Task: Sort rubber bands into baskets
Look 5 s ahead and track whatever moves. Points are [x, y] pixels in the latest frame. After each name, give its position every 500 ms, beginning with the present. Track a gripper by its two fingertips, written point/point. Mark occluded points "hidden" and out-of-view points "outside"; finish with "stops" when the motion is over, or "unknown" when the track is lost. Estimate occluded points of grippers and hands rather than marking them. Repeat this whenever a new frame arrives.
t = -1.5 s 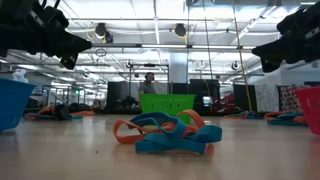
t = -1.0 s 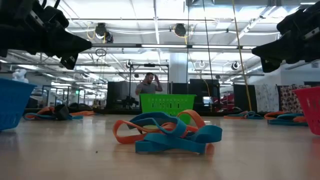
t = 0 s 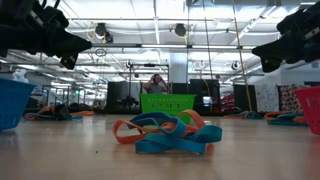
robot's left gripper: [91, 45]/[91, 44] [91, 45]/[91, 44] [92, 45]/[91, 44] [97, 32]/[96, 31] [92, 58]/[92, 57] [83, 72]/[82, 71] [81, 93]/[78, 93] [79, 94]/[72, 95] [71, 110]/[62, 112] [68, 113]/[61, 115] [71, 107]/[70, 108]
robot's right gripper: [252, 52]/[252, 52] [252, 52]/[252, 52] [252, 52]/[252, 52] [251, 44]/[251, 44] [242, 34]/[242, 34] [233, 31]/[233, 31] [205, 40]/[205, 40] [198, 47]/[198, 47] [199, 50]/[199, 50] stops

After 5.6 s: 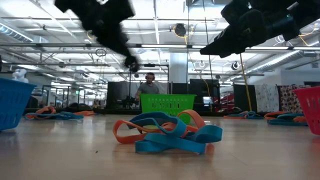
black rubber band: [131, 64] [164, 72] [163, 86] [165, 86] hidden hidden hidden hidden hidden hidden hidden
robot's left gripper: [140, 59]/[139, 59] [167, 74]/[167, 74] [166, 84]/[166, 85] [166, 82]/[166, 84] [163, 78]/[165, 78] [161, 97]/[163, 97] [162, 111]/[164, 111] [164, 106]/[165, 106] [163, 110]/[164, 111] stops
robot's right gripper: [200, 53]/[200, 53] [201, 55]/[201, 55] [201, 55]/[201, 55] [201, 55]/[201, 55] [201, 55]/[201, 55] [200, 59]/[200, 59] [201, 64]/[201, 64] [202, 66]/[202, 66] [204, 69]/[204, 69] stops

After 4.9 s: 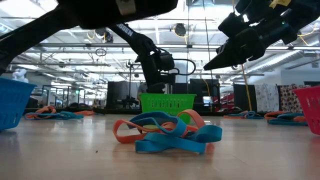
black rubber band: hidden [159, 93] [163, 75] [164, 84] [164, 94] hidden hidden hidden hidden hidden hidden
black rubber band: [99, 111] [99, 111] [99, 111] [99, 111] [99, 111] [99, 111] [99, 111] [99, 111] [99, 111] [100, 111] [115, 97]
robot's left gripper: [162, 111]/[162, 111] [159, 90]/[159, 90] [166, 74]/[166, 74] [166, 92]/[166, 92] [165, 93]/[164, 94] [149, 76]/[146, 77] [112, 95]/[111, 96] [103, 107]/[103, 108] [102, 111]/[102, 112] [102, 114]/[102, 115] [114, 96]/[114, 96]

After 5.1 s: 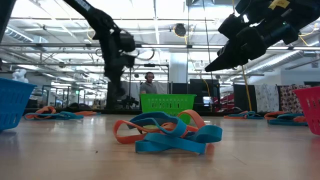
black rubber band: [118, 93] [158, 73] [171, 80] [171, 84] [170, 84] hidden hidden hidden hidden hidden hidden
black rubber band: [156, 124] [156, 124] [156, 124] [156, 124] [156, 124] [156, 124] [156, 124] [156, 124] [156, 124] [165, 120] [182, 104]
robot's left gripper: [122, 91]/[122, 91] [159, 71]/[159, 71] [172, 80]/[172, 80] [171, 82]/[171, 81] [172, 82]/[171, 81] [183, 46]/[181, 38] [175, 2]/outside [171, 17]/[169, 3] [168, 107]/[168, 106] [167, 127]/[167, 127] [189, 109]/[189, 109]
robot's right gripper: [205, 70]/[205, 70] [207, 73]/[207, 73] [210, 78]/[210, 78] [212, 80]/[212, 80] [212, 80]/[212, 80] [212, 79]/[212, 79] [211, 79]/[211, 79] [211, 79]/[211, 79] [203, 67]/[203, 67] [209, 76]/[209, 76] [218, 88]/[218, 88]

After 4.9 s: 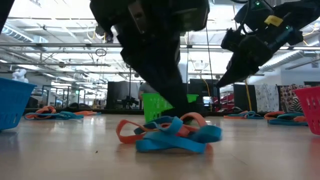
black rubber band: [183, 111] [180, 75] [170, 84] [175, 93] [178, 103] [178, 105] stops
black rubber band: [278, 116] [278, 116] [278, 116] [278, 116] [278, 116] [278, 116] [278, 116] [278, 116] [278, 116] [274, 116] [273, 109]
robot's left gripper: [187, 112]/[187, 111] [183, 67]/[183, 67] [177, 82]/[177, 82] [179, 90]/[179, 90] [175, 94]/[176, 94] [218, 58]/[222, 57] [250, 81]/[256, 82] [277, 100]/[282, 102] [275, 109]/[280, 112] [273, 114]/[277, 116] [278, 109]/[278, 109]
robot's right gripper: [217, 87]/[217, 87] [236, 102]/[236, 102] [242, 89]/[242, 89] [243, 74]/[243, 74] [243, 80]/[243, 80] [243, 78]/[243, 78] [251, 69]/[251, 69] [250, 64]/[250, 64] stops

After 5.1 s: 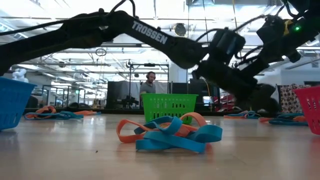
black rubber band: [273, 107] [241, 84] [168, 76] [158, 89] hidden hidden hidden hidden hidden hidden hidden
robot's left gripper: [278, 106]/[279, 106] [242, 83]/[242, 83] [165, 78]/[165, 78] [153, 90]/[153, 90] [153, 90]/[151, 90] [130, 58]/[129, 58] [57, 83]/[56, 85] [36, 105]/[34, 106] [42, 107]/[41, 108] [30, 110]/[28, 112] [38, 113]/[36, 115]
robot's right gripper: [251, 66]/[251, 66] [251, 67]/[251, 67] [253, 77]/[253, 77] [254, 82]/[254, 82] [253, 81]/[253, 81] [256, 87]/[256, 87] [250, 83]/[250, 83] [244, 76]/[244, 76] stops

